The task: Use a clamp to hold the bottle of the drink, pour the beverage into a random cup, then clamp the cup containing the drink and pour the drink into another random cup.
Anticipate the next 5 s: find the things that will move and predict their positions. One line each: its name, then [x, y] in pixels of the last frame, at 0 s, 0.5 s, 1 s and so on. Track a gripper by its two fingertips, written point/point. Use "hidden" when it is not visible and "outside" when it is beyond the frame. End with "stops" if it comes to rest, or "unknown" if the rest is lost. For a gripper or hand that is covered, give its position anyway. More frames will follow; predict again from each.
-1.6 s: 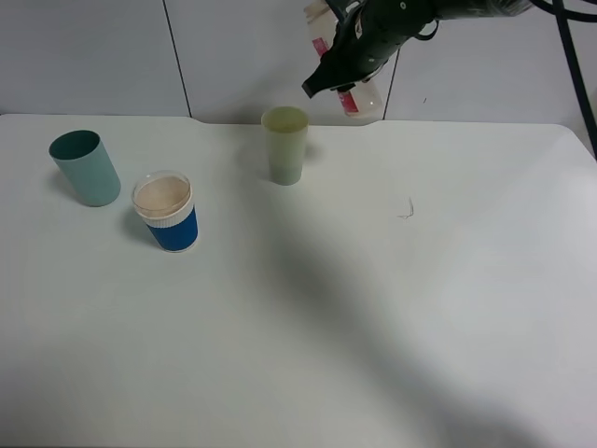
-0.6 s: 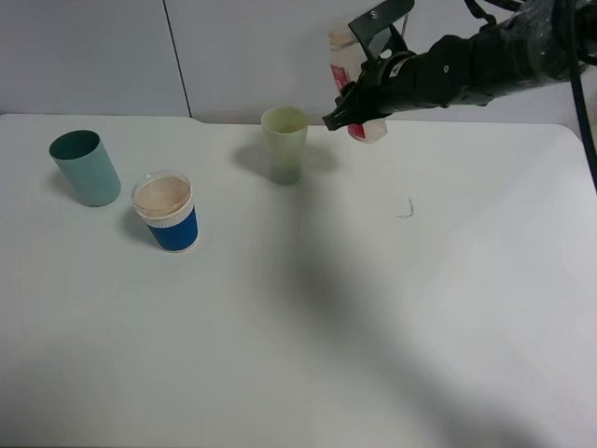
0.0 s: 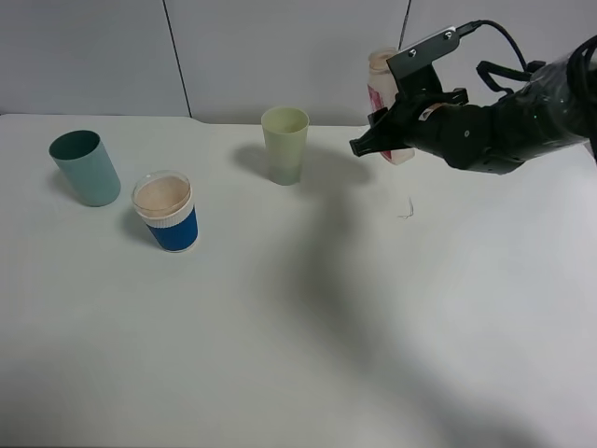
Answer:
clear bottle with pink label: [391, 107] [401, 117] [411, 127] [408, 142] [405, 153] [403, 157] stops
right gripper: [375, 118]/[409, 110] [383, 126]/[417, 122] [392, 133]/[426, 134] [388, 148]/[422, 149] [385, 159]/[419, 160] [384, 161]/[419, 163] [376, 162]/[427, 163] [373, 165]/[436, 166] [372, 161]/[442, 163] [376, 136]/[447, 139] [385, 103]/[457, 105]

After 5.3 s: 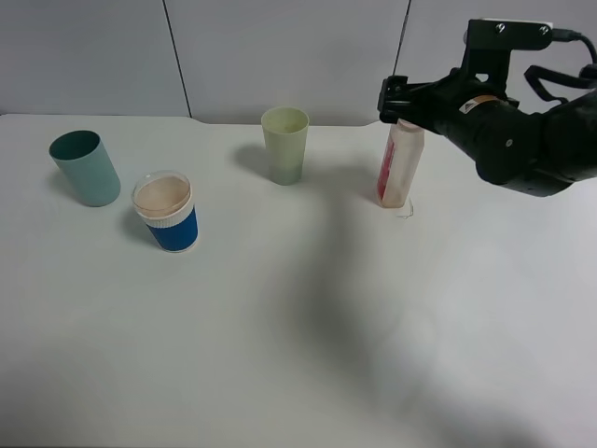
right gripper: [391, 81]/[464, 84] [415, 24]/[493, 26] [434, 6]/[515, 6] [446, 0]/[527, 0] outside outside outside outside outside outside outside

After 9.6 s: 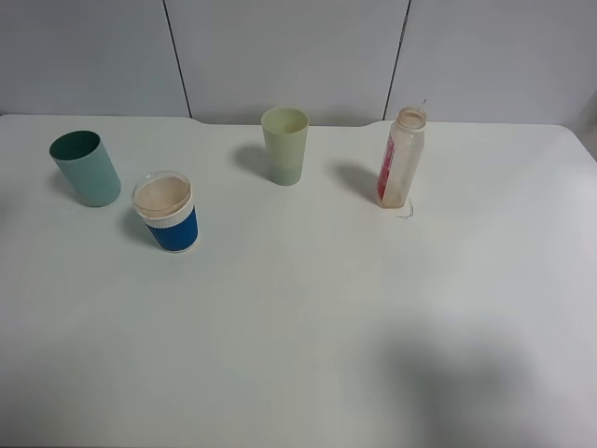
left gripper: outside outside [122, 62]/[201, 91] [158, 81]/[236, 109] [205, 106]/[281, 132] [252, 132]/[326, 156] [264, 142]/[335, 160] [272, 151]/[341, 165] [269, 161]/[338, 172] [261, 158]/[329, 167] [252, 151]/[320, 159]

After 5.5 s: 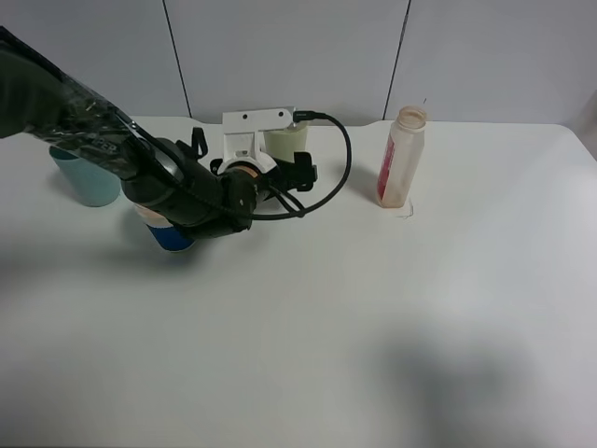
pale yellow-green cup: [285, 146] [285, 146] [285, 146] [285, 146] [285, 146] [285, 145] [288, 140] [295, 123] [290, 92] [249, 75] [198, 68]
left gripper: [243, 159]/[311, 163] [252, 157]/[321, 161] [247, 159]/[315, 161] [247, 158]/[314, 160] [252, 154]/[318, 157] [258, 150]/[319, 154] [268, 145]/[310, 150] [271, 129]/[315, 134] [265, 99]/[311, 107] [226, 84]/[275, 92] [176, 79]/[228, 88]

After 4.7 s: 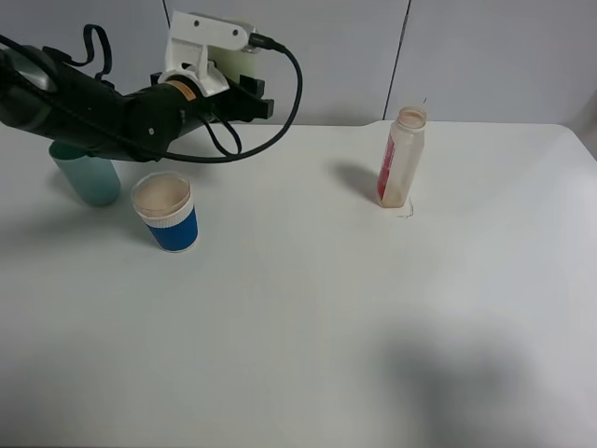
pale yellow-green cup: [231, 67] [172, 68] [124, 79] [82, 87] [37, 109] [20, 132] [27, 145] [38, 150] [50, 154] [63, 159] [72, 157]
left gripper: [209, 77]/[259, 86] [150, 81]/[203, 90] [101, 90]/[158, 99] [60, 97]/[122, 106] [17, 117]/[78, 125] [1, 139]/[62, 148] [8, 149]/[70, 164] [18, 149]/[80, 173] [28, 149]/[85, 183] [39, 149]/[89, 193] [47, 145]/[94, 190]

